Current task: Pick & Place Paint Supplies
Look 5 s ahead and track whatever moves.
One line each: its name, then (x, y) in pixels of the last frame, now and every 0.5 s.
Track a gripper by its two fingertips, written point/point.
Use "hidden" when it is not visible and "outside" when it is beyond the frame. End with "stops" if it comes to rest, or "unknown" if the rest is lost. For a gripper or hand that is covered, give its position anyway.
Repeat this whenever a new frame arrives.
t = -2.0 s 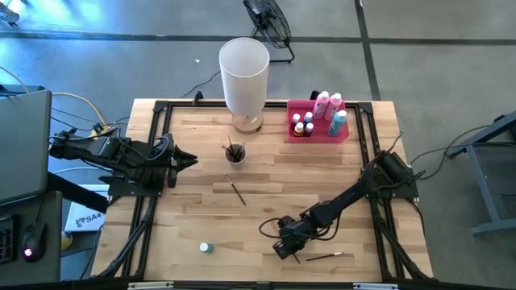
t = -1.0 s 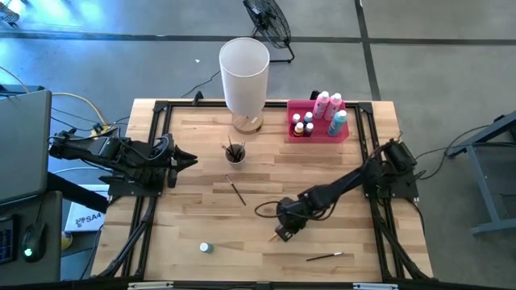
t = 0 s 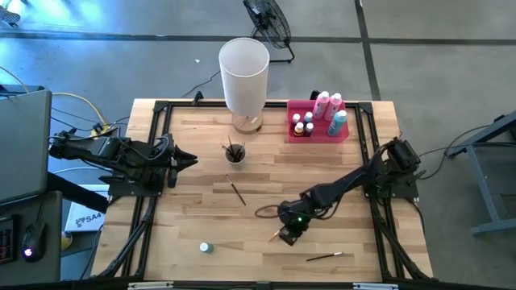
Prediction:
black paintbrush with wide tan bristles: (287, 228) (287, 228) hidden hidden hidden (285, 218) stops
robot's right gripper: (289, 237)/(290, 237) (288, 236)/(288, 236) (282, 229)/(282, 229) (285, 235)/(285, 235) (278, 227)/(278, 227) (275, 219)/(275, 219) (277, 216)/(277, 216) (267, 214)/(267, 214) (261, 212)/(261, 210) (263, 207)/(264, 202) (263, 207)/(264, 202)

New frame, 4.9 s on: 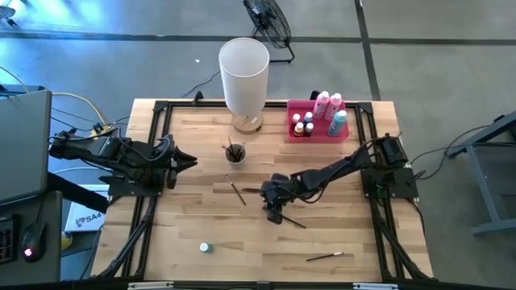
black paintbrush with wide tan bristles: (284, 217) (284, 217) (280, 208) (281, 201) (276, 182) (263, 160) (255, 152) stops
robot's left gripper: (197, 159)/(197, 163) (197, 159)/(197, 163) (196, 159)/(197, 162) (196, 159)/(197, 162) (196, 159)/(197, 162) (200, 155)/(200, 158) (218, 152)/(218, 159) (241, 147)/(242, 156) (255, 146)/(255, 155) (257, 147)/(257, 154) (257, 150)/(257, 151)
robot's right gripper: (263, 208)/(264, 203) (263, 210)/(264, 205) (265, 207)/(265, 205) (265, 202)/(265, 202) (254, 180)/(254, 180) (246, 141)/(246, 141) stops

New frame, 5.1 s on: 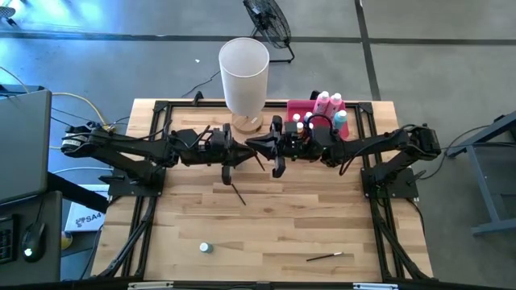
black paintbrush with wide tan bristles: (255, 154) (250, 150) (231, 136) (228, 128) (230, 131) (234, 142) (239, 149) stops
robot's left gripper: (257, 150)/(257, 151) (254, 147)/(254, 148) (234, 132)/(234, 133) (229, 118)/(229, 119) (229, 123)/(229, 124) (234, 136)/(235, 136) (240, 145)/(241, 145) (239, 144)/(242, 146) (238, 142)/(241, 144) (230, 132)/(233, 134) (220, 119)/(223, 121)
robot's right gripper: (248, 142)/(248, 142) (252, 146)/(251, 138) (284, 137)/(282, 130) (311, 108)/(312, 101) (313, 96)/(316, 89) (311, 95)/(313, 88) stops

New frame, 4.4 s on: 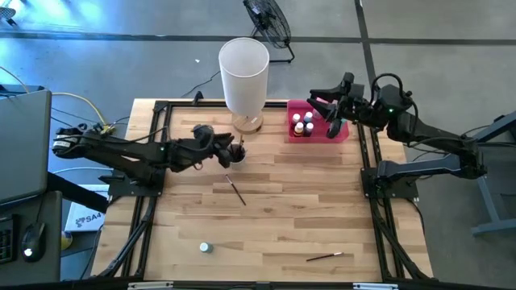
robot's left gripper: (232, 135)/(235, 137) (223, 122)/(226, 125) (213, 117)/(216, 120) (200, 130)/(201, 133) (195, 127)/(196, 131) (197, 134)/(198, 138) (208, 145)/(209, 148) (210, 164)/(210, 165) (214, 180)/(214, 180) (213, 190)/(213, 190) (218, 196)/(218, 196)
robot's right gripper: (307, 99)/(309, 92) (308, 97)/(310, 90) (292, 95)/(295, 87) (283, 101)/(286, 95) (293, 143)/(293, 140) (291, 157)/(292, 153) (295, 153)/(295, 147) (295, 149)/(297, 143) stops

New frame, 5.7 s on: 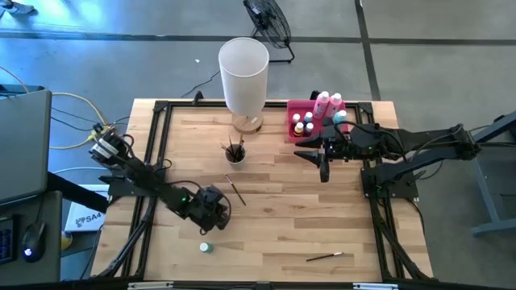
thin black paintbrush: (235, 190) (235, 190) (238, 189) (240, 187) (243, 186) (243, 186) (243, 186) (243, 186) (243, 186) (250, 186) (259, 186)
robot's left gripper: (228, 209)/(228, 209) (234, 203)/(234, 203) (251, 194)/(251, 194) (263, 193)/(263, 193) (239, 179)/(239, 179) (220, 169)/(220, 169) (203, 155)/(203, 155) stops
robot's right gripper: (295, 152)/(296, 145) (295, 152)/(295, 145) (295, 152)/(295, 145) (299, 159)/(300, 152) (287, 175)/(287, 168) (267, 177)/(268, 171) (251, 183)/(252, 178) (252, 195)/(252, 190) (248, 191)/(249, 186) (258, 187)/(258, 187) (272, 186)/(272, 186)

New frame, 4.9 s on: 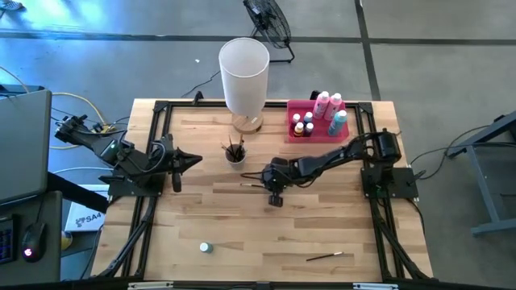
thin black paintbrush: (258, 186) (264, 184) (265, 184) (265, 184) (265, 184) (265, 184) (265, 184) (267, 180) (270, 176) (272, 172) (284, 170)
robot's right gripper: (270, 187)/(270, 187) (276, 185)/(276, 185) (281, 187)/(281, 183) (283, 184)/(283, 179) (271, 179)/(271, 174) (265, 174)/(267, 169) (258, 180)/(258, 175) (265, 186)/(265, 181) (271, 177)/(271, 177) (278, 172)/(278, 172) (287, 171)/(287, 171)

